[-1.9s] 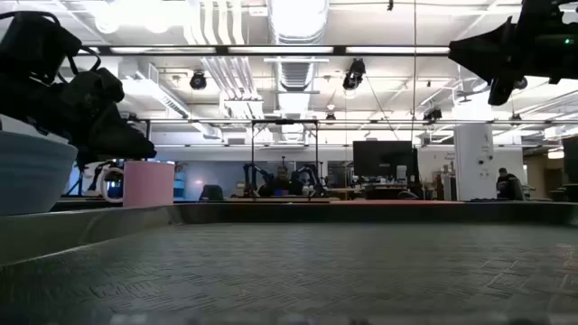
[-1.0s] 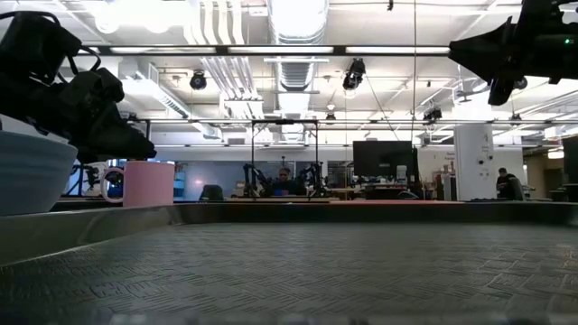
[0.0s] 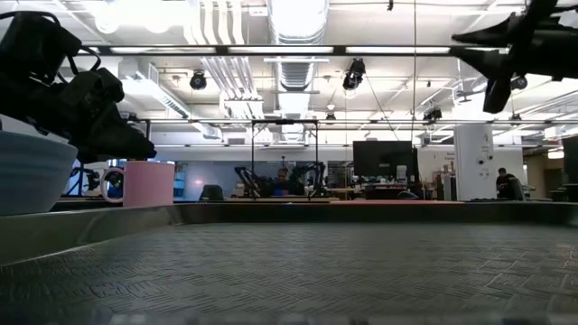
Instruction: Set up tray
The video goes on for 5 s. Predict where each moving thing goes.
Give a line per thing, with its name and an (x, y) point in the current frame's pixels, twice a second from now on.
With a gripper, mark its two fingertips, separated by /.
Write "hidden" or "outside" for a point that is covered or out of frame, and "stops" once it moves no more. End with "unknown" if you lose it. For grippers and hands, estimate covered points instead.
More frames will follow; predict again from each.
red plate: (396, 205) (396, 205) (396, 205) (396, 205) (396, 205) (394, 205) (384, 200) (379, 186) (389, 188) (383, 199) (379, 205)
robot's right gripper: (449, 51)/(446, 59) (442, 120)/(443, 131) (441, 187)/(447, 195) (473, 203)/(490, 210) (440, 208)/(471, 228) (438, 218)/(457, 231) (450, 221)/(451, 222) (418, 170)/(418, 170) (443, 193)/(444, 193) (427, 203)/(454, 206) (410, 187)/(439, 191)

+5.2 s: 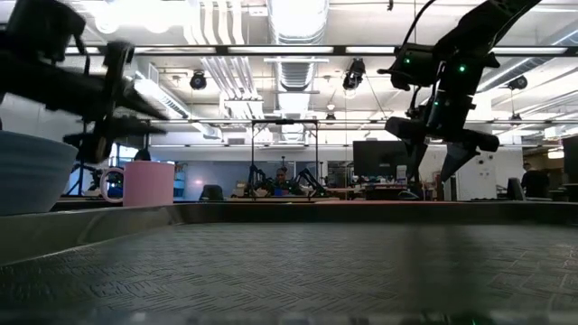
pink mug: (142, 185) (142, 185) (142, 185) (142, 185) (141, 185) (140, 185) (160, 162) (184, 133) (209, 104) (199, 136) (190, 168)
robot's left gripper: (168, 132)/(170, 124) (163, 87)/(166, 83) (146, 115)/(152, 118) (144, 130)/(145, 136) (153, 156)/(154, 161) (151, 182)/(152, 186) (167, 146)/(167, 146) (207, 84)/(207, 84) (223, 94)/(223, 94) (223, 155)/(224, 155) (233, 98)/(244, 85)
robot's right gripper: (410, 187)/(439, 190) (410, 187)/(439, 190) (411, 187)/(439, 190) (412, 188)/(438, 191) (412, 188)/(437, 190) (412, 188)/(436, 190) (413, 188)/(435, 190) (415, 190)/(436, 193) (441, 198)/(459, 198) (469, 192)/(491, 199) (455, 216)/(483, 233)

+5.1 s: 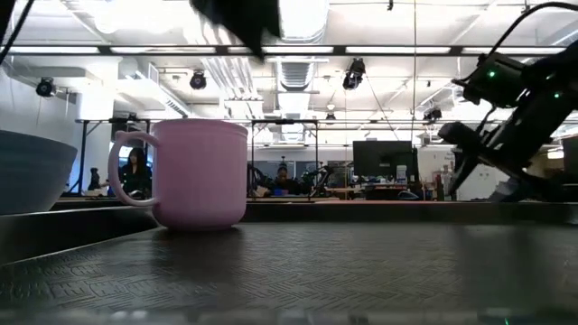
red plate: (379, 205) (371, 196) (362, 187) (379, 190) (413, 202) (424, 226) (411, 250) stops
robot's left gripper: (262, 61)/(275, 45) (320, 112)/(330, 106) (288, 118)/(296, 111) (244, 62)/(252, 50) (237, 68)/(246, 56) (194, 78)/(203, 67) (129, 37)/(133, 17) (57, 103)/(50, 100) (41, 134)/(15, 132) (40, 178)/(16, 181) (16, 187)/(13, 187)
robot's right gripper: (447, 214)/(475, 232) (425, 223)/(440, 231) (412, 205)/(412, 205) (433, 116)/(433, 116) (498, 168)/(498, 168) (473, 234)/(478, 241) (421, 175)/(429, 187) (418, 143)/(422, 156) (421, 144)/(424, 157) stops

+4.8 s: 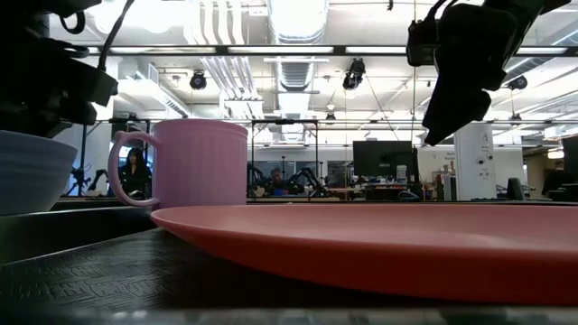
blue bowl: (20, 175) (14, 172) hidden (331, 11) (426, 96) (435, 123) (441, 132) stops
robot's left gripper: (21, 189)/(3, 191) (8, 163)/(8, 163) outside (306, 38)/(306, 38) (366, 123)/(366, 123) (360, 166)/(361, 165) (351, 91)/(361, 74) (226, 83)/(242, 81) (206, 125)/(222, 117) (198, 116)/(213, 107) (168, 120)/(181, 115)
robot's right gripper: (421, 145)/(424, 158) (424, 148)/(427, 160) (431, 150)/(433, 162) (455, 107)/(462, 124) (463, 89)/(470, 107) (463, 105)/(471, 121) (463, 107)/(471, 122) (456, 106)/(466, 121) (460, 111)/(475, 126) (429, 129)/(452, 143) (320, 159)/(341, 177)

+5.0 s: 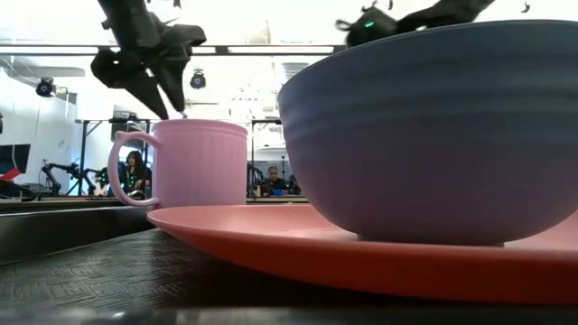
robot's left gripper: (168, 120)/(181, 115) (142, 130)/(152, 127) (125, 134)/(136, 129) (124, 136)/(134, 130) (125, 136)/(136, 130) (132, 133)/(142, 127) (138, 131)/(148, 125) (139, 130)/(150, 124) (141, 129)/(152, 122) (149, 124)/(162, 115) (171, 113)/(181, 101)
robot's right gripper: (320, 159)/(341, 177) (273, 192)/(294, 206) (265, 207)/(286, 219) (236, 228)/(257, 241) (255, 242)/(256, 242) (284, 228)/(285, 228) (336, 219)/(338, 219) (331, 195)/(343, 190) (325, 182)/(344, 184) (313, 182)/(331, 187) (321, 161)/(331, 167)

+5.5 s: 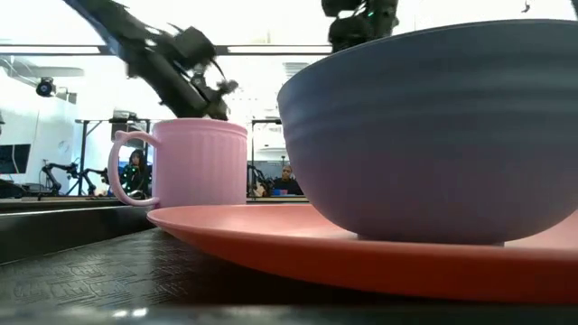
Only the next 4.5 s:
robot's left gripper: (226, 158)/(236, 149) (270, 176)/(279, 173) (271, 182)/(279, 177) (269, 203)/(278, 199) (280, 210)/(290, 205) (282, 215)/(293, 211) (284, 214)/(289, 213) (283, 213)/(283, 213) (287, 193)/(287, 193) (297, 191)/(297, 191)
robot's right gripper: (357, 105)/(370, 111) (397, 105)/(413, 112) (394, 108)/(410, 117) (387, 107)/(403, 115) (381, 106)/(397, 114) (382, 107)/(398, 116) (384, 110)/(400, 120) (381, 113)/(397, 124) (350, 173)/(366, 183) (341, 179)/(355, 190)

